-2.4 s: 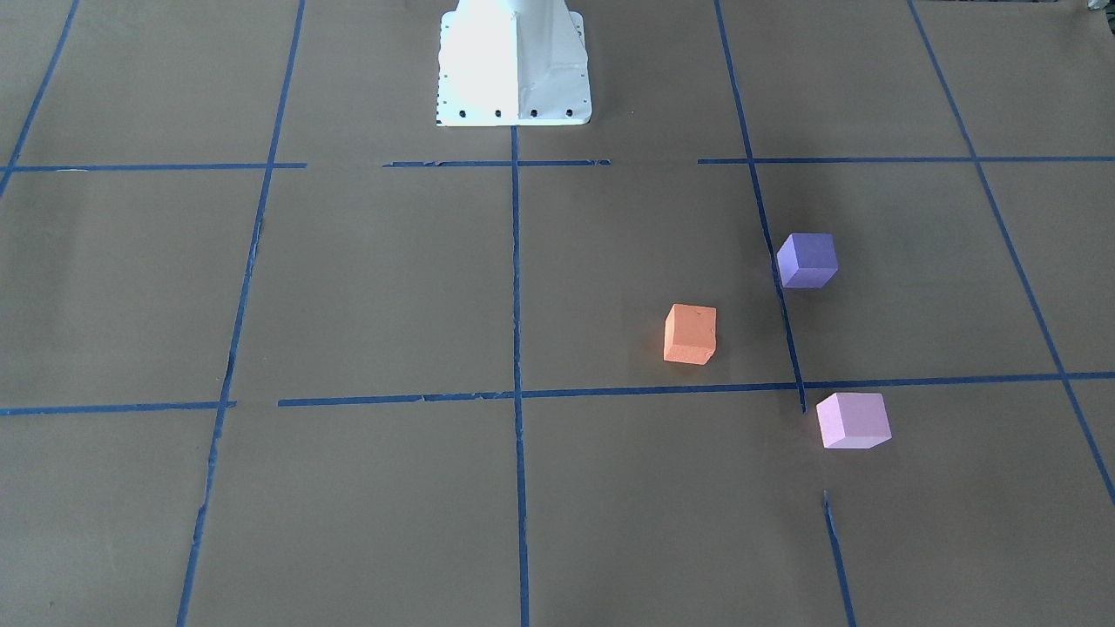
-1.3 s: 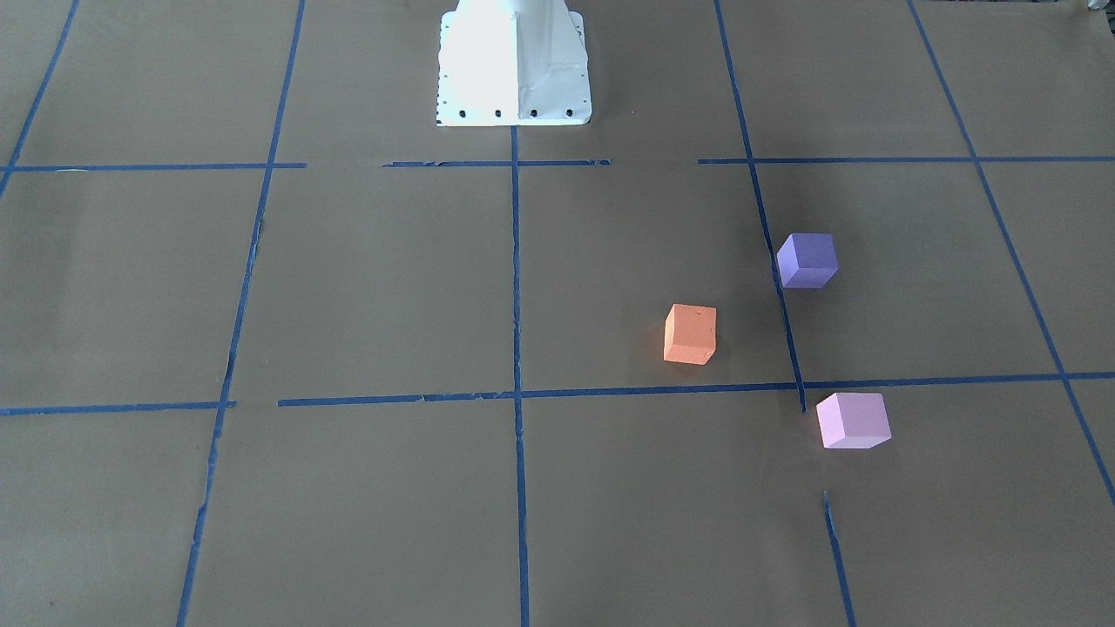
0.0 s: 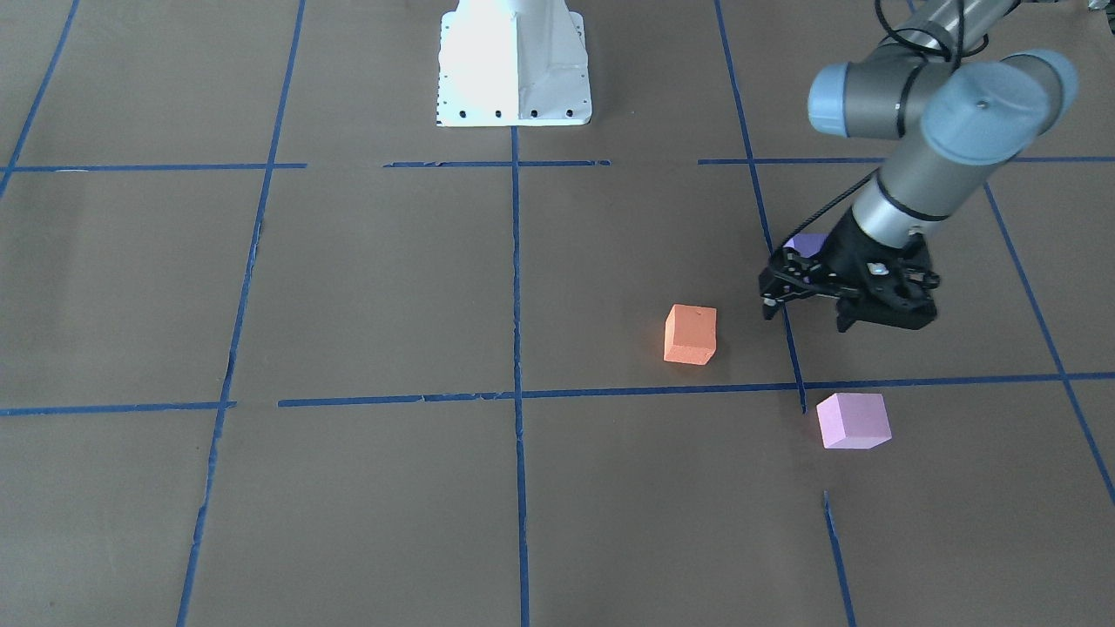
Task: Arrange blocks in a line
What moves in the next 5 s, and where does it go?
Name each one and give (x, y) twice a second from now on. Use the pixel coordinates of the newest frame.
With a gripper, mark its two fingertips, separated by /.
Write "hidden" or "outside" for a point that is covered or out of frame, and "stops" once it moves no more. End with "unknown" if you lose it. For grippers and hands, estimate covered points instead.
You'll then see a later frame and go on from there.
orange block: (690, 334) (690, 334) (690, 334) (690, 334) (687, 334) (696, 333) (743, 328) (780, 334) (817, 340) (844, 345) (842, 348)
robot's left gripper: (834, 329)/(765, 317) (743, 329)/(678, 318) (727, 336)/(664, 327) (726, 342)/(664, 333) (713, 343)/(656, 333) (700, 344)/(663, 337) (768, 329)/(730, 324) (857, 320)/(819, 315) (860, 338)/(824, 333) (858, 354)/(823, 350) (855, 358)/(821, 356)

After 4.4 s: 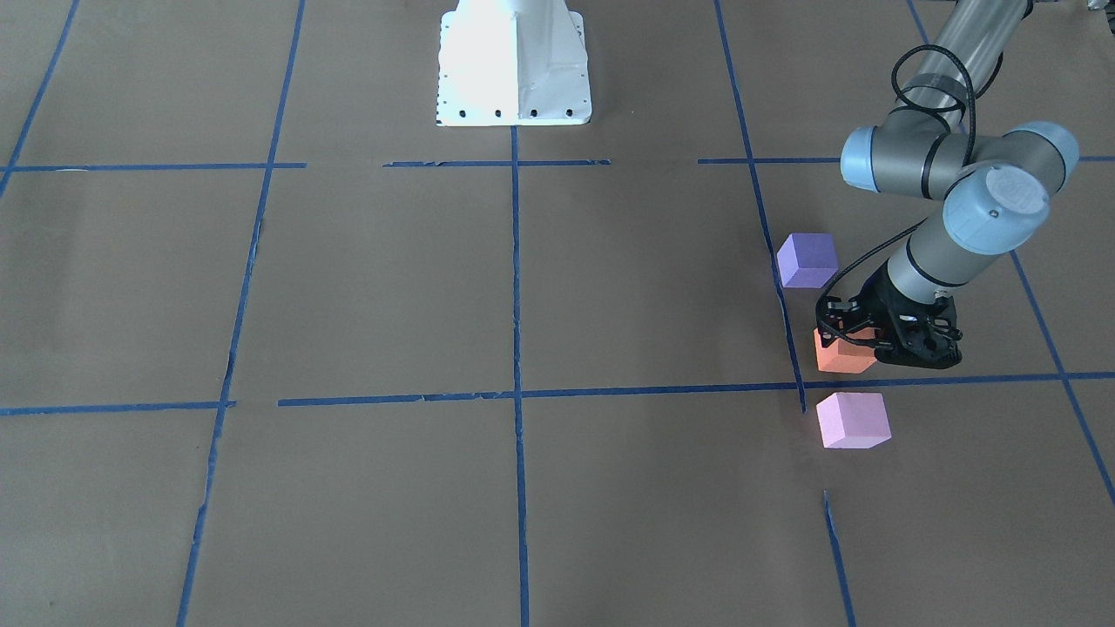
robot's left gripper: (859, 351)/(824, 347) (855, 358)/(820, 355) (853, 357)/(820, 355) (849, 354)/(816, 353) (846, 352)/(812, 351) (853, 350)/(805, 349) (857, 341)/(797, 335) (897, 318)/(833, 310) (983, 318)/(912, 306) outside/(1111, 293) outside

